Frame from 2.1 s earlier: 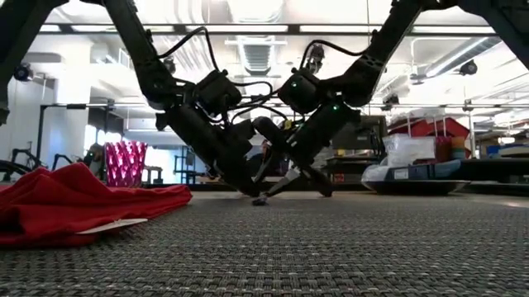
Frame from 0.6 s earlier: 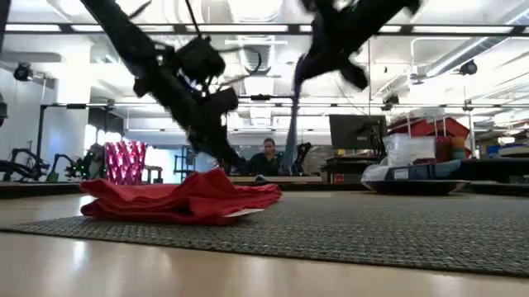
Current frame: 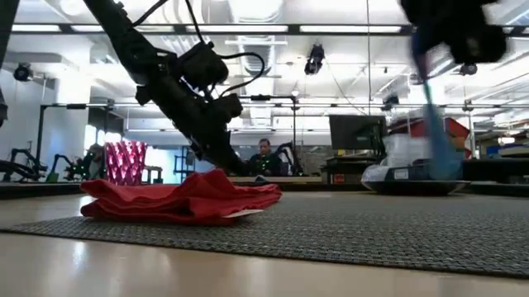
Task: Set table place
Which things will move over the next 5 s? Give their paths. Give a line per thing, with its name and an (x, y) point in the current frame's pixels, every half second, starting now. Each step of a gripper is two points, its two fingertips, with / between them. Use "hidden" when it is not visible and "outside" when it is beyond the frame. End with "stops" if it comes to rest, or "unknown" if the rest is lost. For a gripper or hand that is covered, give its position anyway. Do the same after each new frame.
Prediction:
gray woven placemat: (322, 225) (321, 227) (349, 233) (405, 241) (404, 241) (402, 241) (402, 241) (395, 241) (355, 237) (290, 227) (277, 228)
folded red napkin: (182, 200) (180, 201) (222, 210) (326, 229) (325, 229) (320, 230) (320, 230) (309, 229) (241, 220) (124, 204) (100, 205)
iridescent fork: hidden hidden hidden (287, 206) (286, 206) (280, 207) (280, 207) (274, 206) (226, 201) (107, 204) hidden
iridescent knife: (432, 111) hidden (519, 156) (514, 178) (517, 185) (522, 200) (522, 203) (521, 205) (507, 206) (472, 212) (465, 213)
left gripper: (250, 175)/(246, 175) (250, 174)/(247, 174) (252, 174)/(248, 174) (253, 178)/(250, 178) (249, 188)/(245, 188) (234, 198)/(230, 198) (234, 198)/(230, 198) (230, 198)/(226, 198) (213, 193)/(208, 193) (193, 177)/(188, 177) (196, 142)/(192, 143)
right gripper: (417, 54)/(425, 58) (527, 136)/(527, 140) outside outside outside outside outside outside (469, 186)/(476, 188) (375, 202)/(382, 205) (357, 182)/(362, 185)

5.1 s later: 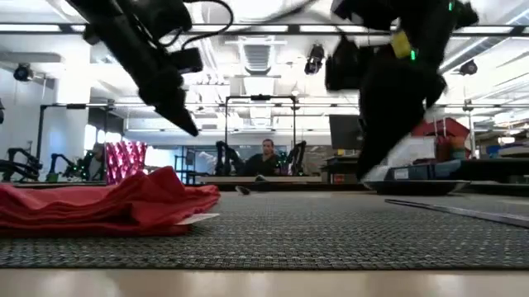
iridescent spoon: (243, 191) (243, 191) (243, 191) (256, 149) (269, 107) (284, 71) (301, 44) (318, 17) (320, 13) hidden (413, 120)
left gripper: (198, 134)/(194, 135) (232, 176)/(225, 174) (249, 194)/(242, 194) (254, 149)/(247, 150) (260, 103)/(252, 106) (270, 66)/(262, 70) (287, 42)/(280, 47) (304, 18)/(298, 25) (299, 14)/(292, 22) (273, 28)/(264, 39) (246, 58)/(242, 62)
right gripper: (357, 177)/(361, 179) (376, 122)/(381, 126) (402, 152)/(408, 156) (393, 125)/(398, 134) (385, 98)/(387, 112) (374, 69)/(375, 86) (359, 39)/(361, 53) (343, 8)/(347, 21) (344, 9)/(347, 16) (372, 31)/(376, 37) (443, 114)/(450, 118)

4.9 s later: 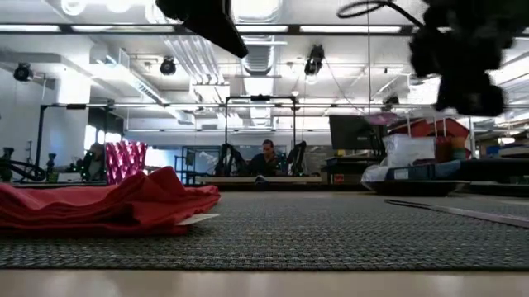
gray woven placemat: (277, 229) (277, 229) (277, 229) (277, 229) (268, 229) (273, 229) (293, 231) (293, 231) (292, 231) (284, 228) (279, 227)
folded red napkin: (99, 206) (99, 206) (99, 206) (99, 206) (84, 207) (89, 207) (114, 207) (114, 207) (113, 207) (106, 205) (102, 205)
iridescent knife: (465, 213) (465, 213) (465, 213) (465, 213) (460, 214) (465, 214) (485, 212) (485, 212) (483, 212) (474, 212) (469, 213)
iridescent spoon: (405, 114) (444, 149) (460, 172) (462, 184) (465, 194) (479, 203) (512, 201) (512, 201) (509, 201) (495, 202) (488, 203)
left gripper: (247, 53)/(242, 58) (246, 70)/(242, 74) (248, 74)/(244, 79) (250, 73)/(245, 78) (254, 70)/(249, 75) (254, 70)/(249, 75) (254, 70)/(249, 75) (261, 119)/(257, 122) (265, 189)/(259, 190) (251, 201)/(245, 203) (247, 200)/(241, 203)
right gripper: (436, 106)/(442, 110) (468, 146)/(474, 150) (483, 171)/(490, 176) (490, 186)/(498, 192) (488, 205)/(500, 210) (484, 196)/(508, 211) (501, 177)/(519, 182) (483, 137)/(490, 141) (451, 125)/(456, 129) (429, 136)/(435, 140) (412, 174)/(421, 177)

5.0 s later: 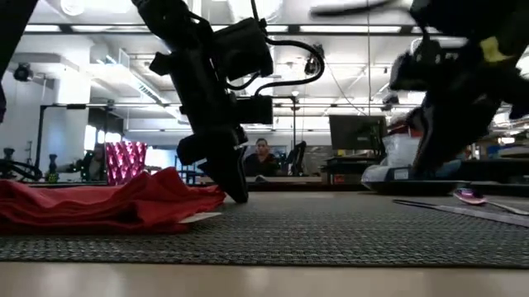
iridescent spoon: (488, 203) (488, 203) (488, 203) (487, 203) (486, 203) (483, 203) (474, 202) stops
left gripper: (247, 200)/(241, 203) (247, 200)/(241, 203) (247, 196)/(241, 198) (245, 175)/(240, 176) (247, 170)/(242, 171) (233, 197)/(227, 199) (230, 181)/(225, 183) (240, 153)/(236, 155) (245, 143)/(241, 146) stops
right gripper: (412, 174)/(421, 177) (415, 187)/(424, 190) (420, 192)/(429, 195) (432, 165)/(439, 168) (493, 155)/(496, 158) (527, 200)/(527, 203) (520, 189)/(525, 192) (453, 155)/(459, 158) (406, 143)/(412, 146) (399, 148)/(405, 151) (398, 148)/(404, 152)

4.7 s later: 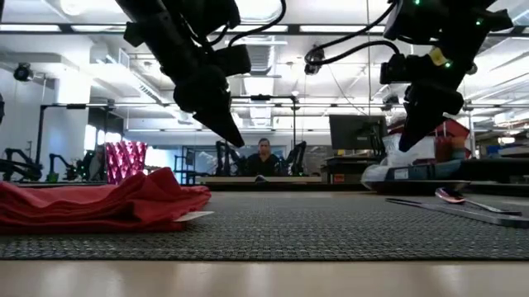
right gripper: (398, 148)/(404, 152) (398, 148)/(404, 152) (393, 144)/(399, 147) (389, 141)/(395, 145) (396, 145)/(402, 148) (401, 160)/(407, 162) (407, 179)/(412, 176) (413, 193)/(416, 181) stops

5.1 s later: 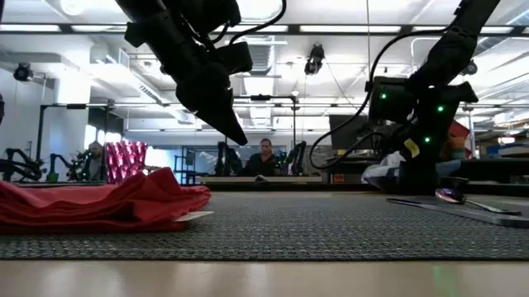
black plate: (417, 185) (414, 181) (403, 179) (401, 178) (390, 176) (356, 167) (321, 154) (306, 152) (307, 176) (308, 193) (308, 195)
left gripper: (247, 142)/(243, 145) (247, 142)/(243, 145) (247, 142)/(243, 145) (247, 142)/(243, 145) (247, 142)/(243, 145) (243, 143)/(238, 146) (220, 146)/(215, 149) (208, 165)/(202, 167) (206, 184)/(200, 186) (207, 160)/(202, 162) (179, 129)/(172, 130)
right gripper: (414, 190)/(416, 183) (407, 184)/(409, 177) (393, 177)/(394, 171) (391, 176)/(393, 169) (387, 171)/(389, 165) (364, 156)/(365, 150) (334, 129)/(332, 124) (323, 123)/(319, 118) (329, 169)/(319, 158) (327, 137)/(318, 129) (342, 85)/(337, 82)

